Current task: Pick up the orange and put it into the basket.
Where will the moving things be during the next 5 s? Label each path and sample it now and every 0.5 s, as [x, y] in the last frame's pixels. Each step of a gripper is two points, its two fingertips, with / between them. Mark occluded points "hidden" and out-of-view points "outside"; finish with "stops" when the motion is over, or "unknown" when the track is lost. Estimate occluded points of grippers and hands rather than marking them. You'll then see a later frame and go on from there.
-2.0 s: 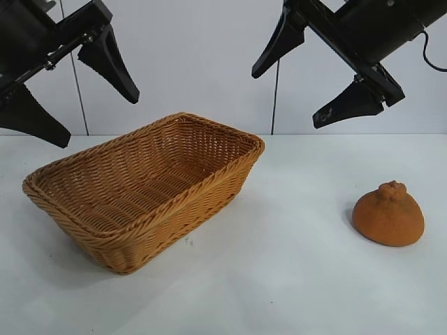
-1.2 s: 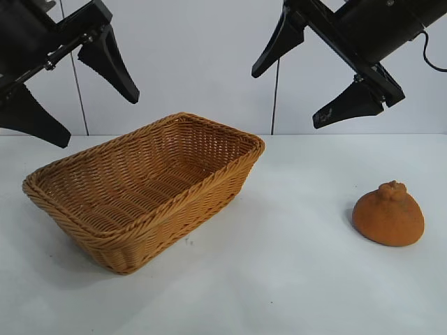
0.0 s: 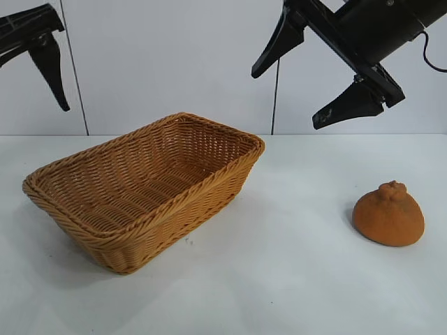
woven wicker basket: [143, 191] [143, 191] [143, 191] [144, 191] [173, 185] [161, 146] [180, 166] [208, 179] [202, 193] [200, 198] [200, 198]
robot's left gripper: outside/[49, 117] outside/[56, 139] [34, 257]/[87, 231] [56, 266]/[90, 248] [84, 235]/[90, 231] [68, 170]/[74, 168] [88, 185]/[94, 183] [114, 192]/[120, 191] [112, 210]/[118, 209] [92, 178]/[135, 169] [10, 86]/[54, 84]

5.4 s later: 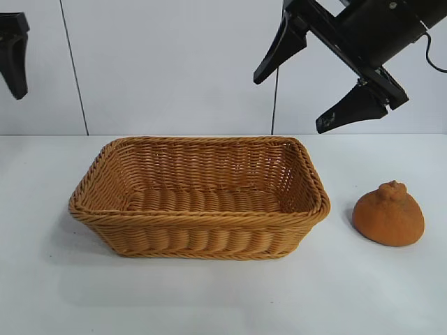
orange with knobby top: [388, 215] [388, 215] [388, 215] [388, 215] [388, 215] [388, 215] [394, 205] [393, 100] [325, 91] [209, 127] [208, 192]
robot's left gripper: outside/[5, 97] outside stops
robot's right gripper: [270, 101]/[309, 130] [270, 102]/[309, 132] [270, 92]/[310, 122] [343, 88]/[392, 99] [386, 121]/[436, 131] [372, 223]/[420, 232] [407, 223]/[410, 223] [409, 105]/[412, 106] [324, 101]/[326, 101] [215, 138]/[217, 138] [212, 202]/[214, 202]

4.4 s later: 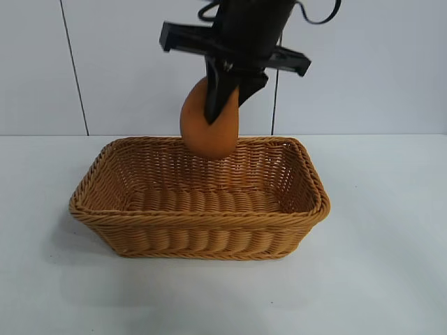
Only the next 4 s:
orange with knobby top: [210, 118] [208, 191] [209, 197] stops
robot's right gripper: [218, 124]/[220, 124] [213, 202]/[215, 202] [197, 191]/[238, 188] [199, 106]/[244, 105] [315, 86]/[357, 86] [388, 91]/[432, 94] [433, 128]/outside outside outside

